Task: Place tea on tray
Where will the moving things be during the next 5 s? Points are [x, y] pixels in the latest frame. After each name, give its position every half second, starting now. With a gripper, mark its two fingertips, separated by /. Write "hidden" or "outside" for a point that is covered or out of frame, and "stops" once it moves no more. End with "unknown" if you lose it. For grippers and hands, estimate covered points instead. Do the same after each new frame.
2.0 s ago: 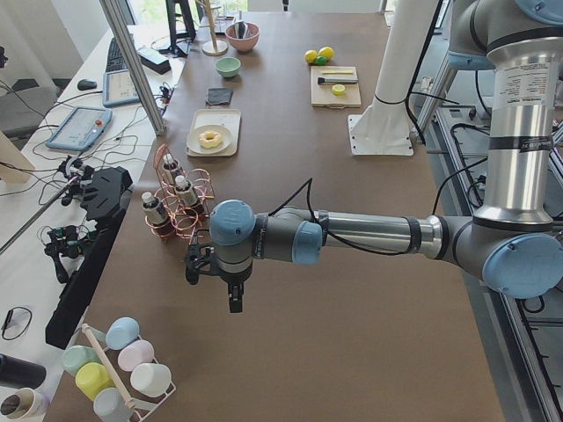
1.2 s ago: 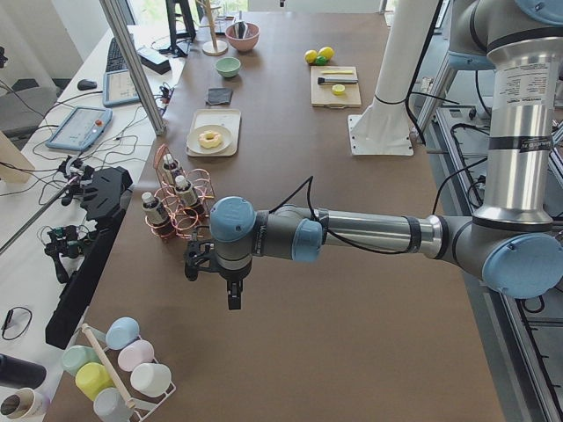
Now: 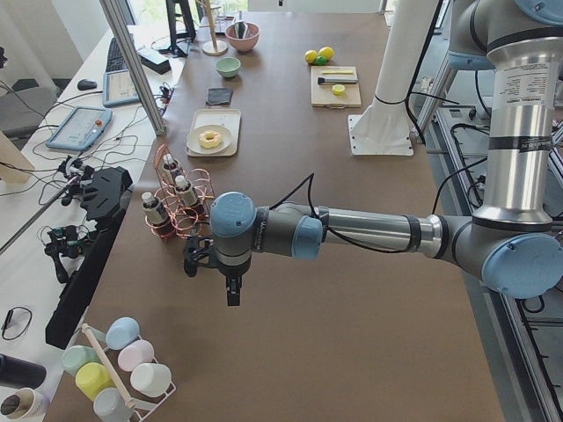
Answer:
robot's left gripper: [234, 299]/[235, 267] [230, 293]/[233, 261] [216, 259]/[224, 229] [210, 218]/[223, 192] [213, 193]/[223, 170] [216, 173]/[225, 154] [206, 170]/[216, 152] [194, 181]/[205, 164] [180, 185]/[190, 169] [177, 186]/[186, 171] [176, 187]/[184, 175]

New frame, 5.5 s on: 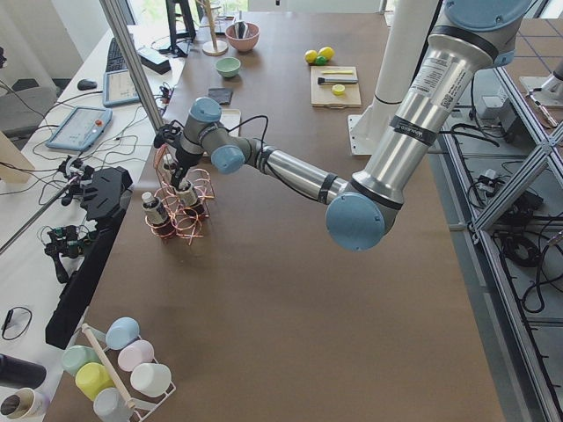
tea bottle with white cap: [189, 198] [185, 190] [180, 181] [176, 162] [196, 145] [222, 130] [248, 115] [262, 113] [274, 114] [286, 114] [286, 117]
robot's left gripper: [175, 188]/[182, 177] [177, 185]/[181, 178] [167, 171]/[171, 164] [155, 145]/[159, 137] [176, 132]/[180, 125] [221, 114]/[223, 108] [240, 96]/[242, 91] [262, 92]/[263, 88] [280, 95]/[281, 90] [283, 97]/[284, 93] [282, 101]/[283, 96]

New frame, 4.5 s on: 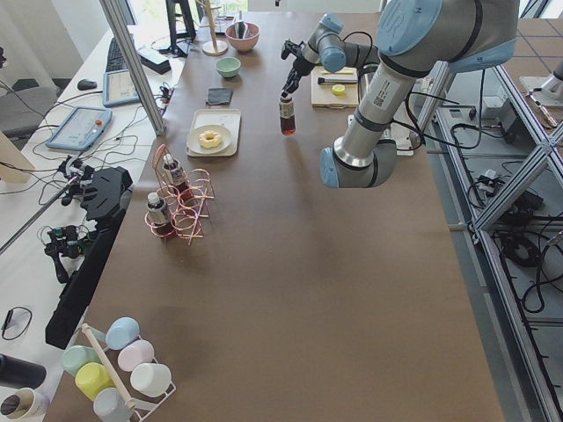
robot's left gripper: [283, 97]/[284, 93] [282, 101]/[283, 96] [280, 103]/[281, 96] [276, 97]/[278, 84] [251, 99]/[252, 83] [226, 123]/[228, 105] [208, 157]/[209, 136] [189, 225]/[193, 199] [194, 267]/[199, 238] [197, 272]/[203, 242] [197, 272]/[202, 242]
robot's right gripper: [280, 11]/[281, 7] [279, 11]/[280, 6] [278, 11]/[280, 6] [276, 10]/[278, 5] [274, 10]/[276, 5] [270, 8]/[271, 4] [266, 11]/[267, 6] [261, 15]/[263, 10] [255, 29]/[257, 23] [254, 47]/[256, 38] [263, 58]/[264, 49]

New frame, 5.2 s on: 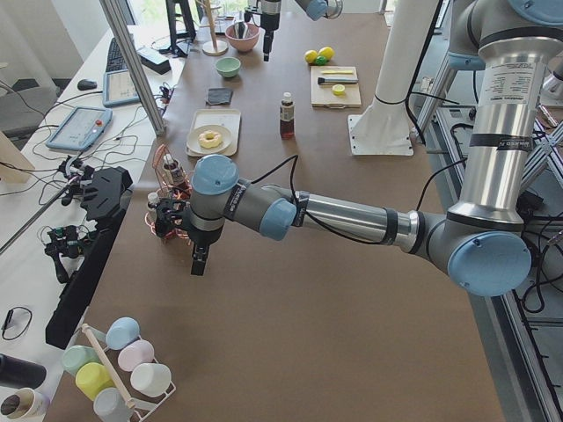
tea bottle with white cap: [287, 117] [287, 117] [287, 117] [287, 117] [287, 117] [287, 117] [287, 117] [287, 117] [286, 116] [280, 114] [256, 105]
robot's left gripper: [197, 272]/[202, 242] [195, 270]/[201, 240] [197, 272]/[202, 242] [197, 273]/[203, 242] [196, 272]/[201, 242] [194, 270]/[200, 240] [191, 269]/[197, 239] [189, 270]/[195, 241] [187, 271]/[193, 241] [184, 269]/[190, 239] [183, 268]/[189, 238]
robot's right gripper: [268, 64]/[270, 55] [277, 70]/[279, 61] [285, 81]/[287, 71] [293, 92]/[294, 80] [291, 98]/[291, 86] [287, 101]/[287, 90] [288, 102]/[288, 93] [288, 106]/[288, 98] [286, 105]/[287, 99] [283, 100]/[283, 95] [258, 77]/[259, 73]

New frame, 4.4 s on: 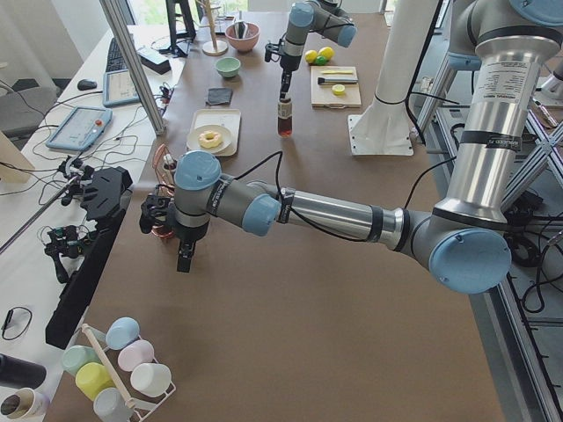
tea bottle with white cap: [285, 115] [261, 107] [236, 99] [214, 92] [214, 95] [214, 98] stops
robot's right gripper: [285, 102]/[285, 98] [264, 82]/[265, 78] [228, 67]/[229, 63] [209, 76]/[211, 72] [212, 84]/[213, 80] [211, 87]/[212, 83] [209, 89]/[210, 82] [206, 68]/[210, 60] [226, 38]/[229, 31] [249, 12]/[249, 2] [268, 12]/[267, 3]

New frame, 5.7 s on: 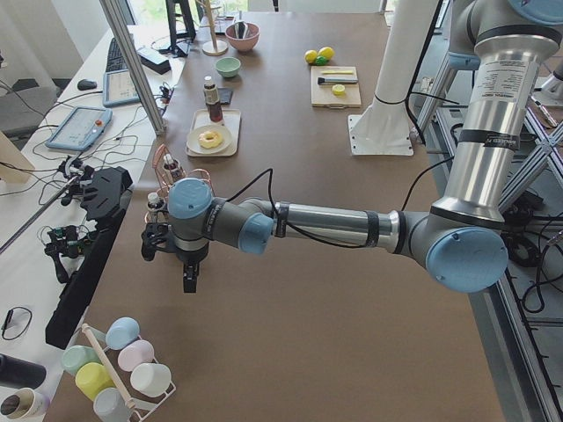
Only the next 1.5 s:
robot's left gripper: [195, 290]/[198, 260] [215, 315]/[218, 282] [218, 321]/[221, 287] [218, 321]/[221, 287]

